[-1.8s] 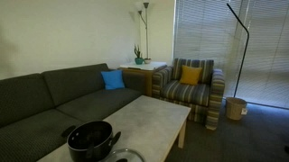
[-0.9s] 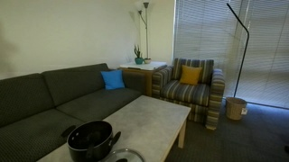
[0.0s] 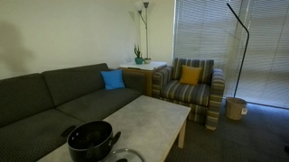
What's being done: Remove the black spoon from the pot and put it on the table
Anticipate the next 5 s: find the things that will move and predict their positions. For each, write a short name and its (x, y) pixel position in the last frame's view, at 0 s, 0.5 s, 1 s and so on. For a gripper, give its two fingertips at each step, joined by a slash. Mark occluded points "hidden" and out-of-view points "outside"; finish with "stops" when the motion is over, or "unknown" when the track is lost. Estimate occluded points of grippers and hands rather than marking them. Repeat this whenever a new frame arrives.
gripper: outside (14, 15)/outside (25, 29)/outside (30, 29)/outside (64, 53)/(27, 54) (79, 75)/(45, 74) (85, 76)/(56, 77) (94, 87)/(70, 91) (93, 103)/(70, 106) (95, 107)/(72, 111) (99, 131)/(77, 134)

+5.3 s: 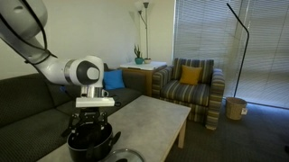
gripper: (99, 135)/(78, 138) (96, 138)/(74, 141) (98, 154)/(76, 157) (101, 150)/(80, 153) (100, 150)/(79, 155) (97, 155)/(84, 158) (93, 158)/(86, 159) (93, 157)/(86, 159) (98, 152)/(91, 154) (103, 149)/(97, 151) (106, 145)/(100, 147)

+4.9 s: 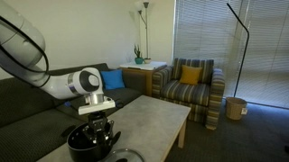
black spoon: (98, 141) (94, 137) (90, 133) (86, 128) (75, 123) (59, 126) (47, 135) (49, 147) (55, 154) (55, 156) (54, 158)
black pot: (91, 141) (92, 139) (94, 137) stops
gripper: (106, 145)/(100, 148) (100, 143)/(94, 145) (97, 136)/(91, 138) (96, 131)/(91, 134) (84, 129)/(77, 131) (63, 132)/(53, 134) (51, 142)/(41, 143) (53, 156)/(43, 157) (71, 160)/outside outside outside

